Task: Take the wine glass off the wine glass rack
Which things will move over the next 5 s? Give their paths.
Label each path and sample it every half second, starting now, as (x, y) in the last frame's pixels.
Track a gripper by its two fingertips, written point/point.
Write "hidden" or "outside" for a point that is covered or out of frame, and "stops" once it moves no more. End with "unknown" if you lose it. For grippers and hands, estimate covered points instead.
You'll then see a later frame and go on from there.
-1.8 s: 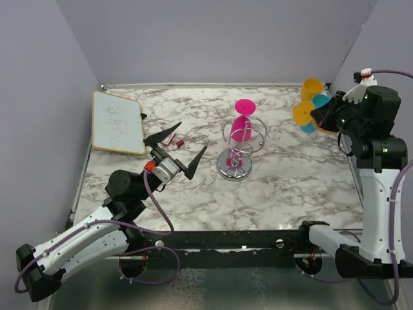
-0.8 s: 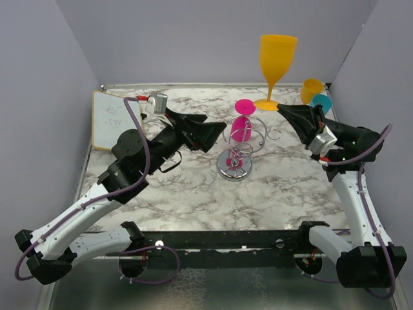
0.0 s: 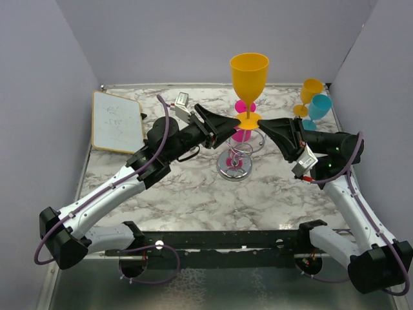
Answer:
orange wine glass: (249, 85) (241, 88) (237, 89) (233, 89) (230, 91) (224, 92) (220, 92) (219, 93) (220, 93) (256, 76) (309, 71)
robot's left gripper: (236, 128)/(239, 120) (235, 124)/(235, 119) (228, 120)/(228, 120) (210, 109)/(210, 109) (206, 109)/(207, 109) (200, 113)/(201, 113) (198, 115)/(198, 114) (197, 117)/(197, 117) (196, 118)/(197, 116) (186, 123)/(192, 114) (163, 120)/(175, 113)
robot's right gripper: (257, 124)/(258, 123) (251, 127)/(251, 126) (244, 130)/(245, 126) (244, 144)/(249, 110) (250, 122)/(256, 103) (231, 117)/(237, 95) (213, 104)/(222, 82) (209, 99)/(219, 78) (211, 94)/(220, 77) (225, 84)/(241, 69) (308, 60)/(338, 63)

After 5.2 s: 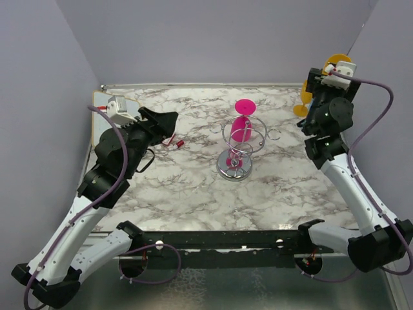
orange wine glass: (329, 75) (328, 121) (330, 130) (329, 131) stops
robot's left gripper: (162, 118)/(176, 112) (158, 118)/(175, 114) (143, 117)/(163, 114) (137, 117)/(156, 115) (136, 117)/(156, 114) (136, 117)/(156, 115) (134, 119)/(153, 116) (141, 122)/(159, 119) (145, 124)/(163, 122) stops
robot's right gripper: (324, 69)/(349, 75) (325, 114)/(344, 123) (329, 123)/(344, 134) (323, 123)/(338, 132) (322, 120)/(339, 129) (320, 120)/(341, 130) (329, 114)/(350, 127) (317, 102)/(338, 110) (285, 91)/(292, 96) (257, 100)/(259, 106) (251, 103)/(253, 107)

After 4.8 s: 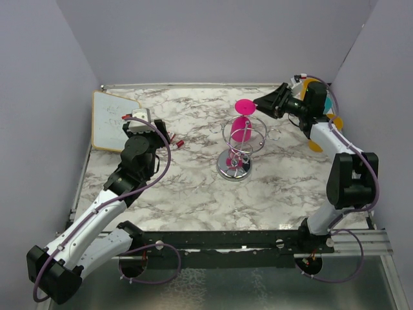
pink wine glass: (243, 123) (243, 123) (243, 120) (242, 116) (246, 107) (257, 88) (260, 84) (245, 101) (229, 113) (220, 115) (222, 114)
robot's left gripper: (145, 124)/(163, 122) (145, 124)/(163, 122) (146, 124)/(164, 122) (147, 124)/(165, 122) (147, 124)/(165, 122) (148, 124)/(165, 122) (150, 125)/(167, 123) (184, 119)/(197, 119) (215, 145)/(219, 135) (217, 143)/(218, 135) (217, 142)/(217, 140)
robot's right gripper: (253, 102)/(255, 107) (251, 103)/(252, 105) (251, 104)/(251, 105) (252, 99)/(252, 100) (258, 92)/(258, 93) (261, 78)/(262, 78) (269, 107)/(269, 105) (248, 139)/(249, 138) (237, 149)/(237, 148) (229, 150)/(230, 149) (227, 147)/(227, 146)

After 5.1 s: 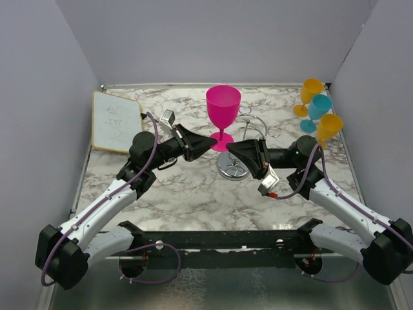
pink wine glass: (223, 114) (231, 119) (230, 118) (229, 117) (229, 116) (246, 110) (264, 105) (299, 111) (316, 129) (314, 152) (328, 153)
robot's left gripper: (217, 141)/(217, 140) (216, 140)/(216, 139) (213, 136)/(213, 136) (213, 137)/(213, 136) (213, 136)/(213, 136) (213, 138)/(213, 136) (204, 141)/(210, 133) (188, 133)/(201, 129) (178, 132)/(194, 131) (167, 130)/(187, 131) (163, 130)/(185, 132)
robot's right gripper: (227, 147)/(227, 146) (231, 161)/(238, 139) (242, 152)/(255, 124) (230, 132)/(240, 109) (221, 122)/(229, 99) (221, 122)/(227, 102) (238, 115)/(249, 94) (309, 99)/(336, 98) (302, 116)/(324, 121) (312, 145)/(328, 156) (340, 145)/(355, 159)

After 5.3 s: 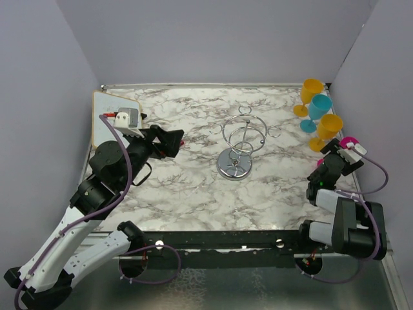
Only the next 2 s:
robot's left gripper: (160, 128)/(182, 130) (154, 128)/(177, 131) (150, 129)/(172, 132) (155, 126)/(179, 128) (141, 109)/(169, 108)
robot's right gripper: (339, 143)/(354, 156) (335, 142)/(354, 157) (350, 132)/(370, 152) (347, 98)/(372, 113) (289, 101)/(316, 94)

